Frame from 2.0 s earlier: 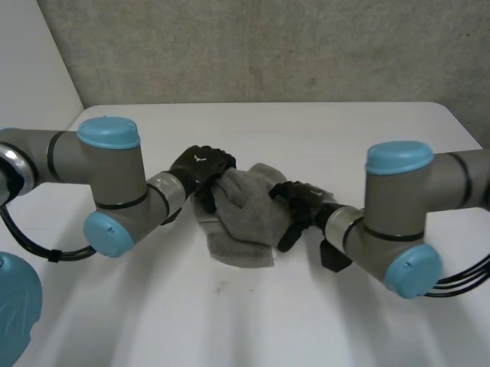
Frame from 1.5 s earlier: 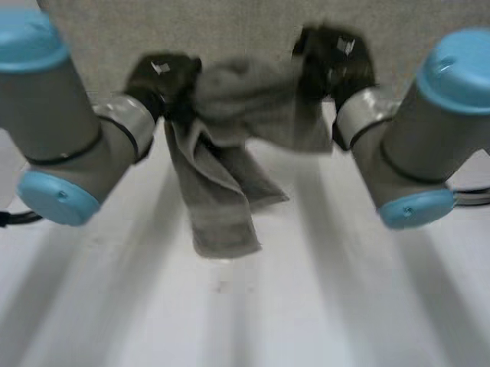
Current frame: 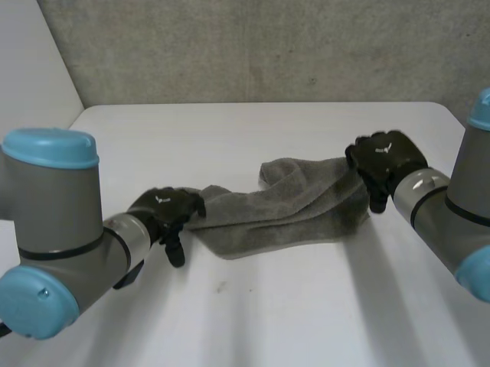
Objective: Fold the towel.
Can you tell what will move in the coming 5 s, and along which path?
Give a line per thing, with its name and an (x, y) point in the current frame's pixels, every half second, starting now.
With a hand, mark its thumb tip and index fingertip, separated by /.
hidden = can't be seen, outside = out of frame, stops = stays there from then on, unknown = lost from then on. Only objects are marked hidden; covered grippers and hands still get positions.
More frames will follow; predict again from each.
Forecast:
gray towel: (276, 209) (274, 206) (273, 204) (263, 200) (247, 181) (256, 138) (255, 195) (246, 201) (237, 206) stops
left black robot hand: (179, 264)/(203, 214) (191, 248)/(210, 211) (202, 233)/(217, 208) (201, 207)/(215, 189) (186, 159)/(202, 137) (187, 120)/(202, 92) (182, 211)/(200, 192) (172, 253)/(196, 225) (163, 295)/(191, 258) (154, 285)/(179, 253) (138, 238)/(161, 198)
right black robot hand: (377, 210)/(351, 165) (365, 216)/(342, 179) (352, 222)/(332, 192) (362, 201)/(342, 179) (392, 136)/(373, 118) (370, 103)/(358, 78) (361, 209)/(343, 193) (363, 212)/(348, 197) (365, 216)/(353, 201) stops

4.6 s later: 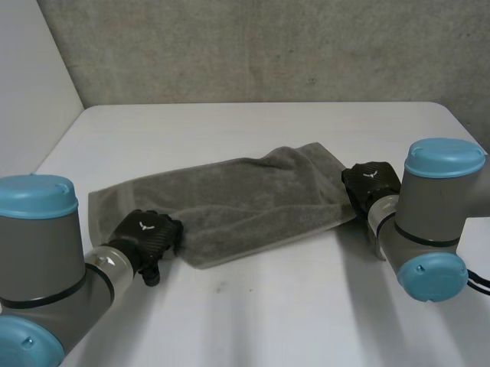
gray towel: (237, 206) (237, 206) (237, 207) (237, 208) (238, 206) (268, 226) (287, 238) (254, 176) (240, 153) (255, 182) (260, 186)
left black robot hand: (152, 283)/(176, 252) (132, 222)/(153, 180) (128, 197)/(145, 159) (132, 198)/(144, 179) (132, 176)/(144, 165) (140, 187)/(156, 176) (153, 188)/(176, 171) (142, 116)/(166, 95) (141, 130)/(159, 111) (153, 215)/(167, 197) (141, 211)/(158, 191)
right black robot hand: (365, 218)/(353, 203) (364, 219)/(352, 204) (362, 222)/(350, 207) (361, 224)/(348, 209) (375, 211)/(362, 195) (386, 218)/(356, 179) (334, 213)/(304, 164) (328, 117)/(310, 85) (340, 119)/(325, 98) (334, 213)/(320, 191) (364, 225)/(360, 189)

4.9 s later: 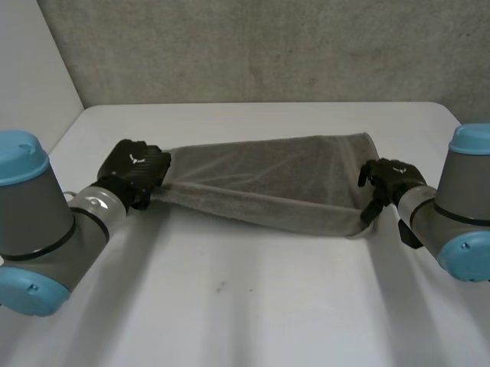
gray towel: (260, 184) (260, 189) (257, 193) (255, 192) (263, 182) (272, 172) (272, 191) (264, 92) (259, 137) (254, 182) (254, 184)
left black robot hand: (142, 207)/(158, 187) (138, 220)/(154, 200) (131, 223)/(152, 186) (120, 213)/(147, 156) (110, 183)/(134, 141) (100, 153)/(121, 126) (136, 144)/(152, 125) (119, 116)/(134, 97) (116, 148)/(131, 130) (113, 180)/(128, 162) (117, 182)/(132, 164)
right black robot hand: (364, 222)/(361, 184) (364, 235)/(358, 207) (375, 230)/(365, 211) (395, 205)/(380, 186) (410, 179)/(392, 161) (425, 154)/(404, 137) (394, 153)/(376, 131) (375, 138)/(358, 119) (370, 185)/(359, 155) (364, 232)/(360, 192) (352, 229)/(349, 188)

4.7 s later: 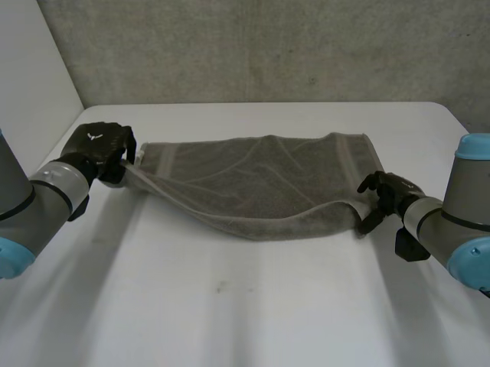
gray towel: (254, 183) (254, 184) (256, 185) (262, 186) (265, 204) (266, 208) (266, 204) (266, 204) (269, 204) (309, 205) (302, 210)
left black robot hand: (116, 180)/(130, 162) (118, 183)/(133, 166) (119, 187)/(134, 170) (112, 200)/(128, 183) (101, 228)/(122, 206) (120, 211)/(136, 190) (134, 182)/(152, 139) (133, 196)/(156, 132) (134, 222)/(158, 153) stops
right black robot hand: (363, 231)/(360, 191) (345, 227)/(342, 186) (364, 217)/(359, 191) (401, 224)/(388, 206) (420, 227)/(401, 209) (393, 197)/(377, 182) (385, 149)/(366, 110) (403, 168)/(383, 123) (420, 217)/(405, 189) (446, 171)/(433, 147) (318, 209)/(301, 187)

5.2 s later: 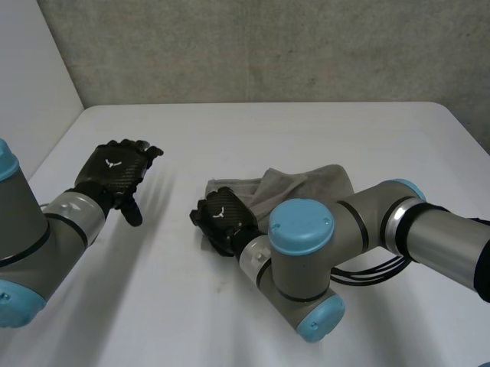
gray towel: (282, 213) (282, 213) (282, 213) (268, 214) (254, 216) (240, 218) (239, 218) (238, 218) (255, 171) (278, 110) (276, 126)
left black robot hand: (136, 223)/(161, 154) (197, 228)/(224, 163) (258, 233)/(286, 172) (239, 216)/(262, 150) (220, 200)/(237, 129) (201, 183)/(212, 107) (180, 170)/(191, 88) (159, 157)/(170, 69) (116, 140)/(122, 41) (115, 133)/(119, 29) (118, 125)/(122, 21)
right black robot hand: (225, 253)/(204, 233) (291, 255)/(269, 218) (356, 256)/(334, 202) (332, 237)/(311, 181) (309, 218)/(288, 160) (285, 200)/(265, 138) (313, 167)/(299, 99) (342, 135)/(334, 59) (379, 131)/(373, 51) (381, 139)/(375, 58) (379, 140)/(371, 59)
human hand: outside outside outside outside outside outside outside (316, 170)/(299, 167) (272, 104)/(256, 102) (258, 4)/(243, 2) outside

